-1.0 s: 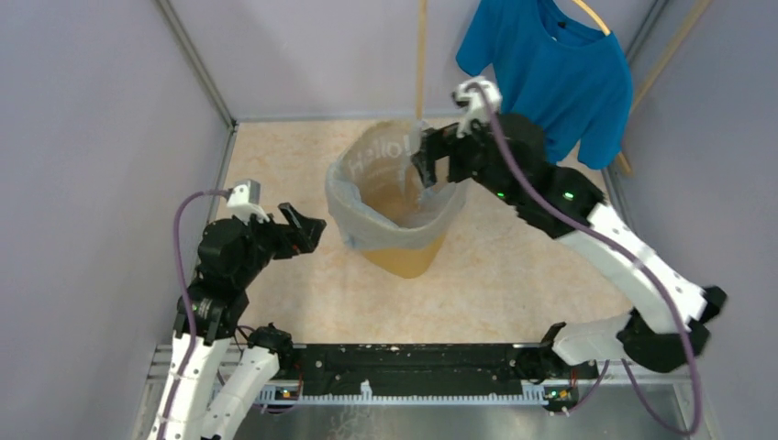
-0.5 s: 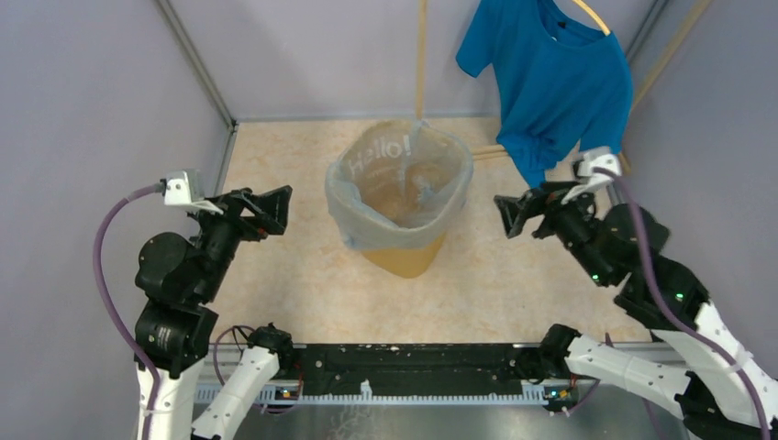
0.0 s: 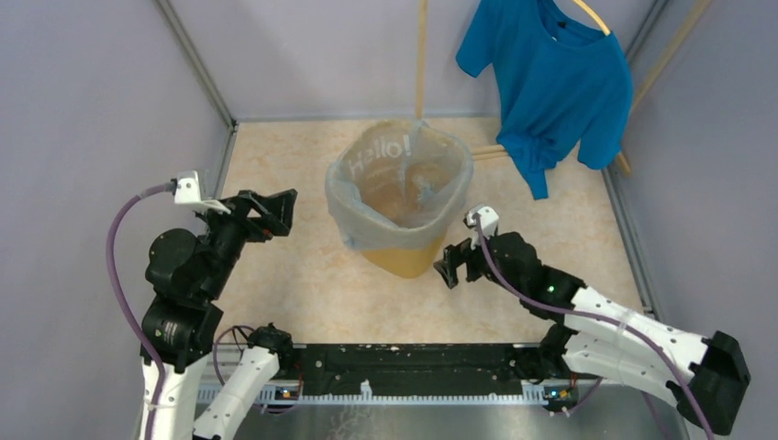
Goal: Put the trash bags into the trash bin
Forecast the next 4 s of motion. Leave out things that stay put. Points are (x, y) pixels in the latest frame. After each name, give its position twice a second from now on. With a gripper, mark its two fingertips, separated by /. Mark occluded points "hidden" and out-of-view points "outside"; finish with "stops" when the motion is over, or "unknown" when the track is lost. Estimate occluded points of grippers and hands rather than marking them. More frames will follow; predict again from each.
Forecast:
yellow trash bin: (399, 197) (388, 182) (374, 161) (360, 140) (356, 137) (336, 124) (332, 111) stops
translucent trash bag: (399, 185) (387, 168) (374, 146) (360, 124) (356, 122) (335, 108) (331, 92) stops
robot's left gripper: (256, 192)/(293, 188) (260, 198)/(296, 195) (246, 202)/(285, 199) (250, 207)/(289, 205) (254, 208)/(293, 206) (255, 209)/(293, 207) (255, 213)/(293, 210) (264, 205)/(300, 201) (246, 155)/(284, 152)
robot's right gripper: (434, 263)/(463, 244) (404, 237)/(434, 223) (366, 200)/(399, 195) (339, 209)/(370, 195) (393, 184)/(423, 170) (352, 166)/(383, 156) (362, 162)/(394, 153) (425, 199)/(461, 187) (586, 159)/(631, 155)

